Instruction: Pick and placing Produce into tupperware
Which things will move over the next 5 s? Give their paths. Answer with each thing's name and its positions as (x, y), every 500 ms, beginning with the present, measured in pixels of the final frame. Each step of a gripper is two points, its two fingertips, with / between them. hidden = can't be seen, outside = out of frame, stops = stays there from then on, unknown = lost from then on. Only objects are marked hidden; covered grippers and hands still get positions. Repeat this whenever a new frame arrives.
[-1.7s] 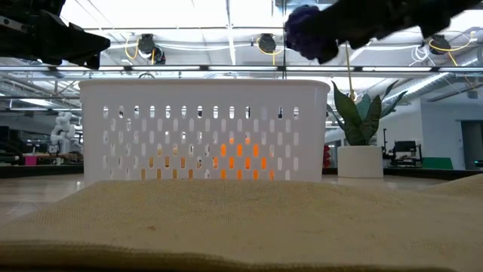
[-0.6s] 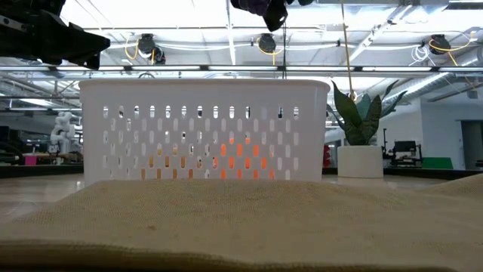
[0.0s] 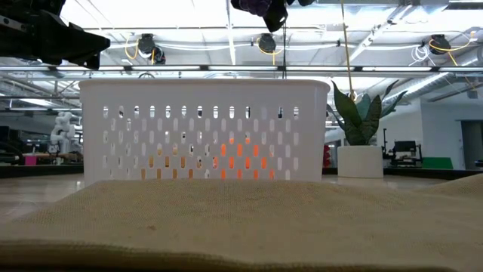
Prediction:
purple grape bunch: (254, 2) (244, 8) (233, 14) (231, 13) (244, 7) (254, 16) (252, 45) (251, 72) (250, 90) (245, 107) (234, 118)
orange fruit: (243, 161) (243, 161) (243, 161) (243, 161) (243, 161) (243, 161) (243, 161) (243, 161) (243, 161) (240, 161) (227, 163)
robot's right gripper: outside/(234, 1) outside/(231, 2) outside/(224, 7) (220, 26)/(216, 45) (244, 6)/(239, 30) (248, 9)/(241, 33) (248, 52)/(241, 70) (248, 91)/(240, 104) (245, 103)/(238, 115) (240, 137)/(234, 143) (231, 147)/(227, 150)

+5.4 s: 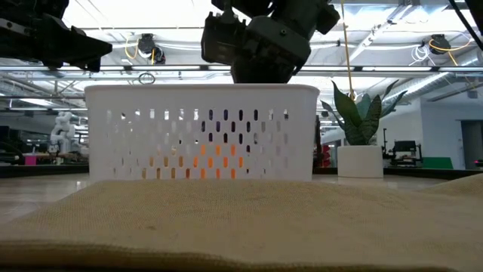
purple grape bunch: (228, 121) (230, 123) (243, 131) (241, 119) (243, 130) (242, 137) (238, 148) (238, 151) (238, 154) stops
white perforated basket: (202, 135) (201, 135) (204, 135) (204, 135) (207, 135) (211, 136) (218, 135) (227, 135) (236, 135) (243, 135) (243, 135)
orange fruit: (218, 162) (217, 163) (183, 157) (217, 157) (271, 156) (275, 156) (279, 156) (284, 156) (288, 156) stops
tan produce item: (167, 168) (167, 168) (157, 168) (185, 168) (188, 168) (186, 167) (194, 166) stops
robot's right gripper: (229, 150)/(228, 152) (233, 145)/(227, 146) (247, 145)/(237, 144) (242, 134)/(235, 134) (240, 145)/(238, 145) (244, 147)/(237, 146) (237, 166)/(227, 163) stops

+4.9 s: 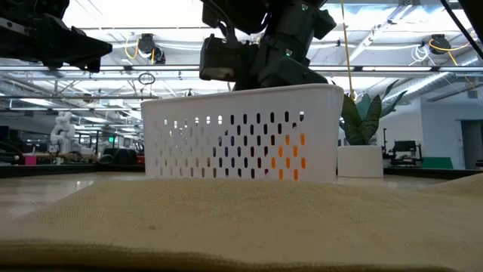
orange fruit: (291, 156) (291, 156) (293, 156) (299, 157) (305, 157) stops
tan produce item: (196, 167) (196, 167) (197, 167) (202, 167) stops
robot's right gripper: (236, 168)/(229, 165) (236, 167)/(228, 164) (237, 168)/(227, 164) (251, 173)/(237, 168) (250, 173)/(236, 167) (250, 173)/(236, 167) (250, 172)/(236, 167) (250, 172)/(236, 167) (251, 173)/(237, 167) (250, 172)/(235, 167) (243, 155)/(230, 152)

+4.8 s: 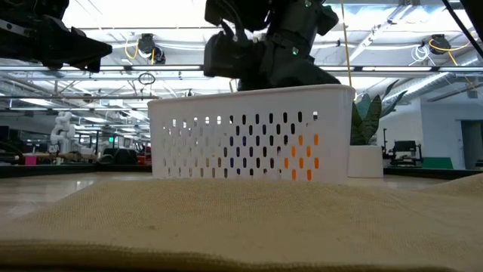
purple grape bunch: (244, 156) (240, 158) (235, 160) stops
robot's right gripper: (247, 169)/(234, 164) (244, 139)/(230, 138) (246, 140)/(231, 139) (246, 138)/(231, 137) (247, 100)/(233, 106) (245, 96)/(235, 100) (239, 67)/(239, 68) outside outside outside outside

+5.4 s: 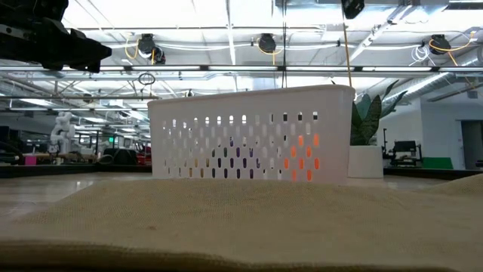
robot's left gripper: (110, 52)/(108, 52) (110, 52)/(108, 52) (110, 52)/(108, 52) (110, 54)/(107, 53) (110, 55)/(107, 54) (109, 57)/(107, 57) (109, 57)/(107, 57) (109, 57)/(107, 57) (109, 57)/(107, 57) (110, 54)/(107, 53) (120, 65)/(118, 64)
robot's right gripper: outside outside outside (359, 26)/(359, 26) (363, 44)/(363, 44) (370, 37)/(370, 37) (370, 49)/(370, 49) (371, 55)/(371, 55) (372, 59)/(372, 59) (372, 55)/(372, 55) (373, 62)/(373, 62)

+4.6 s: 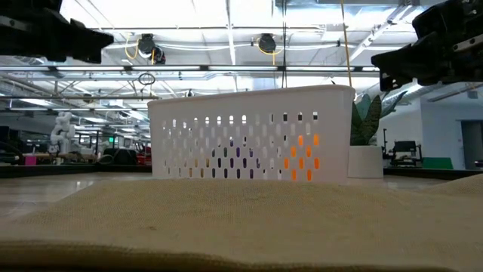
purple grape bunch: (235, 160) (235, 160) (235, 160) (235, 160) (235, 160) (235, 160) (232, 160) (227, 160) (220, 160) (212, 160) (212, 160)
white perforated basket: (251, 135) (251, 135) (251, 135) (251, 135) (251, 135) (251, 135) (249, 136) (243, 137) (236, 138) (229, 138) (230, 140)
orange fruit: (305, 157) (305, 157) (305, 157) (305, 157) (305, 157) (305, 157) (303, 157) (298, 158) (283, 158) (260, 156) (258, 159)
tan produce item: (202, 167) (202, 167) (202, 167) (202, 167) (202, 167) (202, 167) (200, 167) (195, 167) (188, 167) (180, 166) (182, 167)
robot's left gripper: (112, 42)/(109, 41) (119, 67)/(118, 66) (127, 75)/(126, 75) (129, 74)/(127, 73) (129, 74)/(127, 73) (131, 84)/(129, 83) (134, 81)/(132, 81) stops
robot's right gripper: (372, 55)/(372, 55) (374, 62)/(374, 62) (369, 50)/(369, 50) (373, 35)/(373, 35) (375, 64)/(375, 64) (369, 102)/(369, 102) (340, 129)/(340, 129) (326, 130)/(326, 130) (312, 121)/(312, 121) (307, 118)/(307, 118) (310, 124)/(310, 124)

